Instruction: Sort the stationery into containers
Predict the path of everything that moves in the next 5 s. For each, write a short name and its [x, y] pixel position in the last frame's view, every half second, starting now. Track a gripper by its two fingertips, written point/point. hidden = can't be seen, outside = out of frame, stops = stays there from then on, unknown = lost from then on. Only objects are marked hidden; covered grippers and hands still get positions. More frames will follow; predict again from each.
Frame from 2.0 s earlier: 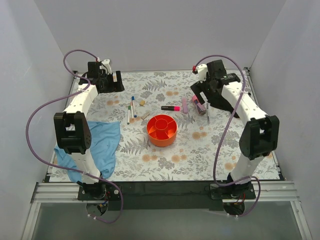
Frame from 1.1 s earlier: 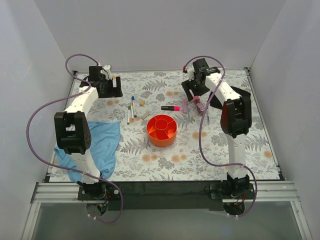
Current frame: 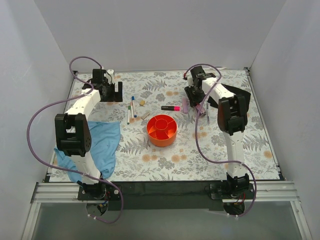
pink-capped clear tube: [199, 106] [193, 104] [161, 104] [157, 104] [158, 111] [159, 119] [161, 125] stops
robot's left gripper: [108, 100]/[123, 100] [108, 105]/[124, 107] [104, 102]/[120, 102] [101, 101]/[117, 101] [100, 102]/[116, 102] [100, 106]/[116, 106] [100, 108]/[117, 108] [98, 103]/[115, 103] [93, 102]/[109, 101] [94, 108]/[109, 106] [94, 108]/[108, 105]
robot's right gripper: [192, 106]/[198, 103] [183, 101]/[188, 95] [154, 106]/[157, 98] [150, 100]/[154, 93] [151, 106]/[155, 100] [151, 112]/[155, 106] [154, 117]/[159, 111] [151, 99]/[162, 85] [181, 94]/[194, 92] [182, 107]/[193, 104] [184, 109]/[190, 108]

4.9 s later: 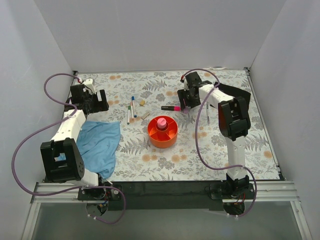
lilac highlighter: [186, 106] [188, 104] hidden [178, 100] [180, 110] [180, 115] [179, 113] [178, 113] [178, 114] [175, 116] hidden
robot's left gripper: [93, 108]/[108, 106] [93, 108]/[108, 105] [93, 111]/[108, 108] [91, 109]/[106, 106] [91, 111]/[106, 108] [91, 115]/[106, 111] [90, 116]/[106, 112] [90, 117]/[106, 112] stops
robot's right gripper: [182, 109]/[191, 107] [188, 110]/[191, 109] [194, 91]/[195, 86] [186, 99]/[184, 96] [186, 110]/[184, 108] [184, 112]/[183, 110] [183, 111]/[181, 108] [183, 109]/[181, 107] [182, 113]/[180, 110] [181, 113]/[179, 111] [178, 114]/[171, 107]

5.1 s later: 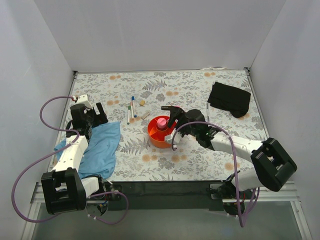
black and pink highlighter: [170, 108] [170, 108] [170, 108] [170, 108] [170, 108] [170, 108] [170, 108] [171, 108] [164, 94] [151, 77] [154, 95]
robot's left gripper: [90, 119]/[105, 115] [89, 117]/[105, 113] [107, 79]/[119, 84] [162, 97]/[165, 107] [164, 84]/[167, 94] [173, 97]/[173, 106] [174, 102]/[175, 110] [175, 107]/[175, 111] [171, 98]/[173, 101] [153, 71]/[156, 73] [157, 91]/[158, 93]
robot's right gripper: [179, 114]/[171, 107] [178, 66]/[177, 48] [181, 85]/[193, 76] [195, 97]/[208, 96] [202, 99]/[214, 100] [205, 101]/[216, 103] [207, 100]/[217, 102] [209, 101]/[219, 104] [209, 103]/[219, 105] [211, 109]/[223, 111] [211, 111]/[223, 111]

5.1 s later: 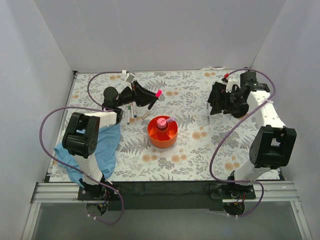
black and pink highlighter: [155, 100] [162, 108] [164, 110] [166, 115] [167, 119] stops
thin white and grey pen: [208, 113] hidden hidden hidden hidden [208, 113] [208, 113] [208, 113] [207, 112] [203, 109] [184, 109]
robot's left gripper: [157, 95]/[158, 97] [164, 104]/[165, 106] [167, 107]/[167, 108] [168, 110]/[169, 111] [168, 110]/[169, 112] [157, 84]/[159, 90] [138, 81]/[143, 87] [136, 84]/[142, 88] [135, 85]/[141, 88] [121, 86]/[130, 87] [112, 87]/[122, 87]
robot's right gripper: [211, 114]/[223, 113] [205, 119]/[218, 116] [203, 121]/[215, 117] [202, 122]/[215, 117] [201, 122]/[214, 118] [207, 115]/[219, 111] [204, 109]/[214, 107] [206, 110]/[211, 109] [209, 110]/[209, 110] [199, 102]/[199, 102] [182, 105]/[182, 105]

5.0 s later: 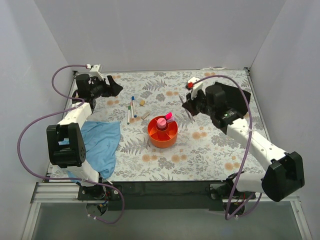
thin white and grey pen: [186, 109] [170, 111] [171, 116] [172, 120] [171, 123] [170, 127] stops
blue-capped white marker: [134, 106] [134, 106] [134, 106] [134, 106] [134, 106] [134, 106] [134, 107] [134, 107] [133, 107] [133, 105] [140, 101]
green-capped white marker: [129, 115] [129, 115] [129, 115] [129, 115] [129, 115] [129, 115] [127, 115] [126, 115] [124, 114] [122, 113] [122, 113]
robot's left gripper: [112, 87]/[122, 87] [112, 85]/[122, 86] [114, 87]/[124, 88] [115, 87]/[125, 88] [130, 87]/[136, 87] [129, 93]/[134, 93] [131, 98]/[136, 98] [137, 99]/[140, 99] [137, 100]/[139, 101] [137, 91]/[139, 91] [138, 87]/[140, 88]
robot's right gripper: [183, 104]/[183, 104] [169, 105]/[169, 105] [171, 112]/[171, 112] [169, 117]/[174, 113] [182, 97]/[192, 93] [199, 103]/[209, 101] [200, 105]/[210, 103] [202, 106]/[212, 104] [204, 108]/[213, 105] [206, 109]/[215, 106] [210, 107]/[220, 104]

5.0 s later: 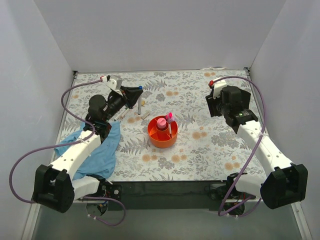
blue-capped white marker: [140, 101] [148, 103] [151, 111] [152, 116] [148, 120] [144, 127] [145, 128] [146, 129] [144, 129] [143, 122] [147, 106]
robot's left gripper: [140, 88]/[142, 89] [147, 90]/[149, 91] [152, 100]/[153, 101] [152, 104]/[156, 106] [137, 73]/[145, 77] [132, 99]/[139, 97] [137, 116]/[144, 116] [141, 121]/[147, 122] [143, 122]/[149, 124] [144, 115]/[146, 116] [148, 97]/[150, 99]
robot's right gripper: [211, 107]/[220, 104] [215, 108]/[225, 103] [216, 108]/[225, 103] [215, 108]/[225, 104] [214, 108]/[224, 104] [212, 111]/[222, 107] [211, 113]/[221, 109] [211, 115]/[221, 112] [212, 118]/[222, 114] [212, 118]/[222, 114] [213, 114]/[223, 110]

